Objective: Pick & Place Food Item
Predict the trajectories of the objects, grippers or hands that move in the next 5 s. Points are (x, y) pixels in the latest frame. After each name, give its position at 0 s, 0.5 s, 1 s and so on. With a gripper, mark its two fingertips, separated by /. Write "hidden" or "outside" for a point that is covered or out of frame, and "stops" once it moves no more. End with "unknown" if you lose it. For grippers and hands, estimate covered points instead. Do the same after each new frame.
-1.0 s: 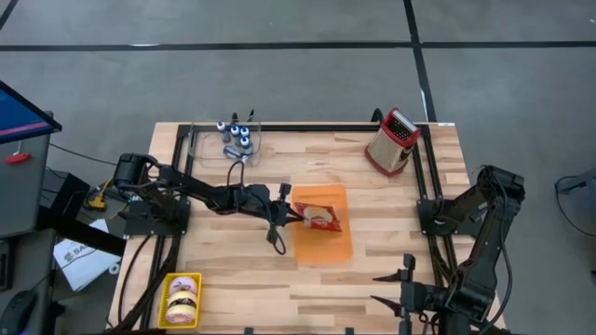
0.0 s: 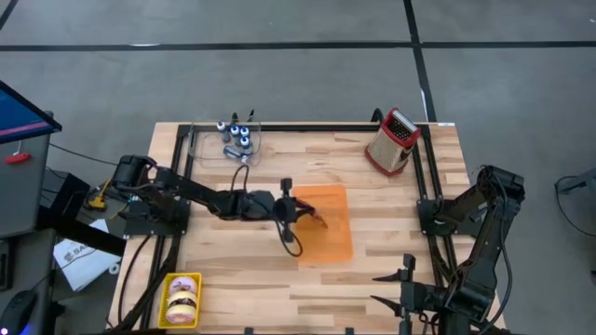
red food packet: (311, 213) (325, 223) (327, 219) stops
robot's left gripper: (315, 209)/(315, 209) (331, 227)/(331, 227) (339, 225)/(340, 226) (322, 200)/(323, 214) (256, 199)/(254, 212) (247, 206)/(244, 218) (247, 212)/(244, 223) stops
robot's right gripper: (371, 295)/(372, 280) (372, 297)/(373, 282) (375, 300)/(376, 285) (376, 301)/(377, 286) (388, 298)/(389, 283) (378, 277)/(381, 263) (380, 262)/(382, 251) (377, 264)/(378, 253) (346, 249)/(343, 237) (357, 222)/(353, 211) (370, 222)/(367, 210)

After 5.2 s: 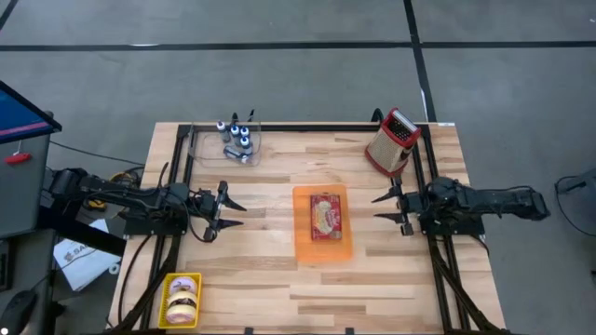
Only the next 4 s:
robot's right gripper: (373, 214)/(371, 203) (371, 202)/(371, 191) stops

